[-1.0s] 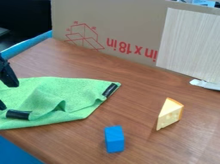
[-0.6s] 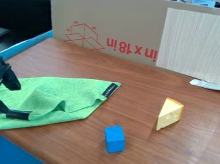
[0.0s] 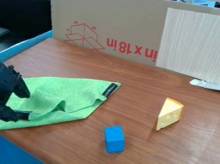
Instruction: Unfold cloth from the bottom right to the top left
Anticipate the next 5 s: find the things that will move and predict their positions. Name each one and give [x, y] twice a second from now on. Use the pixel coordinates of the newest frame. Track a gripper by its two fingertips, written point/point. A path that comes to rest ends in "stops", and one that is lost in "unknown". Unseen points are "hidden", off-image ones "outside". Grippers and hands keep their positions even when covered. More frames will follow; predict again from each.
green cloth: [48, 100] [48, 100] [48, 100] [48, 99] [48, 97] [48, 94] [47, 91] [47, 88] [46, 84] [45, 82] [44, 79]
red and white toy mushroom: hidden hidden hidden hidden hidden hidden hidden [38, 99] [38, 99] [38, 97] [38, 91]
black robot gripper: [27, 96]/[16, 119] [30, 98]/[19, 122] [32, 100]/[21, 124] [29, 108]/[25, 117] [29, 106]/[27, 108] [29, 88]/[27, 90] [29, 69]/[27, 72] [30, 52]/[28, 56] [33, 41]/[31, 44] [34, 40]/[32, 43] [35, 39]/[33, 42]

